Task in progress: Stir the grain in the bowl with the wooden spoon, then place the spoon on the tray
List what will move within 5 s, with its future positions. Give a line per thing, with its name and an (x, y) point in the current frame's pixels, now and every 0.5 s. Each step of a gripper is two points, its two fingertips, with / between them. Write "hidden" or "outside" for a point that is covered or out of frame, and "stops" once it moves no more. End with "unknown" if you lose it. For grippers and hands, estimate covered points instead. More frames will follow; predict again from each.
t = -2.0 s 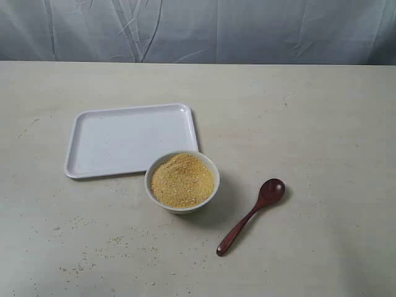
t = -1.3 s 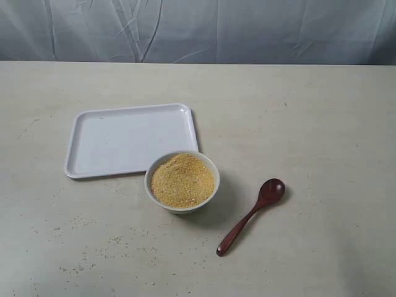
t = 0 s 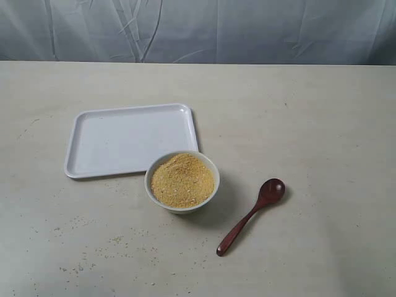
dark wooden spoon: (252, 214) (252, 214) (252, 214) (252, 214) (252, 214) (253, 189) (255, 157) (214, 126) (187, 144) (173, 156) (171, 160)
white bowl of yellow grain: (182, 182) (182, 182) (182, 182) (182, 182) (182, 182) (179, 177) (176, 172) stops
robot's right gripper: outside outside (311, 190)/(311, 190) (239, 217)/(234, 202) (250, 232)/(239, 212) (244, 224)/(241, 218) (228, 157)/(231, 152) (197, 117)/(203, 117) (173, 139)/(177, 139) (162, 139)/(182, 142) (165, 113)/(187, 116)

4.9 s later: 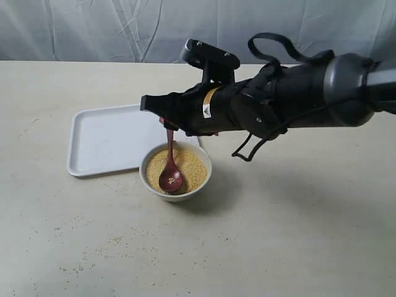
dark wooden spoon: (171, 160) (171, 160) (171, 160) (172, 157) (173, 156) (173, 146) (178, 125) (178, 119) (171, 134) (167, 135) (159, 127)
robot's right gripper: (161, 119)/(183, 123) (201, 119)/(223, 118) (182, 111)/(201, 118) (161, 132)/(177, 142) (149, 130)/(164, 141) (147, 127)/(150, 129) (145, 85)/(147, 87) (145, 95)/(149, 93) (133, 119)/(137, 117) (131, 107)/(135, 105) (131, 109)/(135, 108)

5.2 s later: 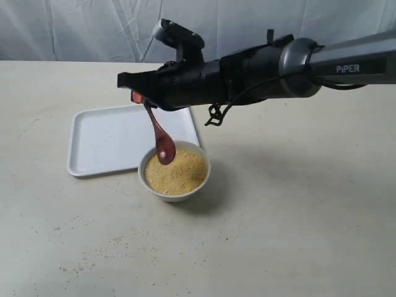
dark wooden spoon: (155, 126) (166, 141) (173, 149) (174, 150) (174, 150) (178, 131) (185, 100) (222, 114) (163, 125) (162, 133) (160, 141)
robot's right gripper: (132, 97)/(137, 98) (155, 118)/(159, 119) (149, 120)/(169, 128) (187, 105)/(199, 114) (164, 104)/(179, 112) (149, 118)/(155, 121) (151, 60)/(153, 63) (189, 70)/(193, 70) (117, 94)/(120, 91) (115, 107)/(118, 104) (119, 116)/(121, 114)

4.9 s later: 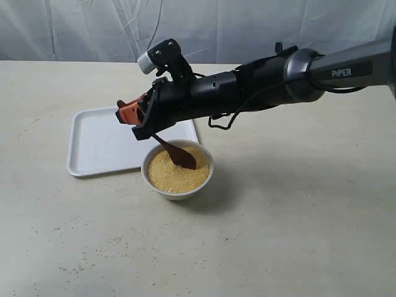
dark wooden spoon: (160, 139) (157, 146) (157, 119) (151, 135) (172, 137) (157, 125) (144, 132) (147, 111) (161, 98) (169, 94) (156, 111)
robot's right gripper: (119, 116)/(121, 114) (120, 124)/(123, 121) (112, 91)/(115, 89) (109, 108)/(112, 106) (133, 112)/(136, 110) (115, 93)/(118, 91) (103, 114)/(107, 112) (109, 95)/(113, 93) (122, 68)/(125, 65) (131, 86)/(133, 82) (92, 104)/(93, 99)

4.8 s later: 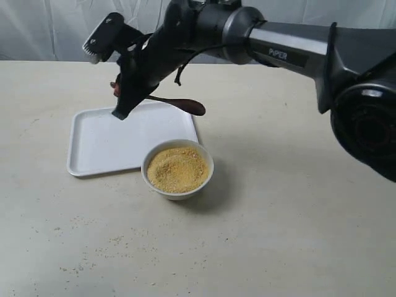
dark wooden spoon: (162, 100) (147, 127) (148, 135) stops
robot's right gripper: (117, 97)/(119, 93) (107, 132)/(108, 127) (101, 139)/(109, 113) (180, 137)/(180, 137) outside outside outside outside outside outside outside

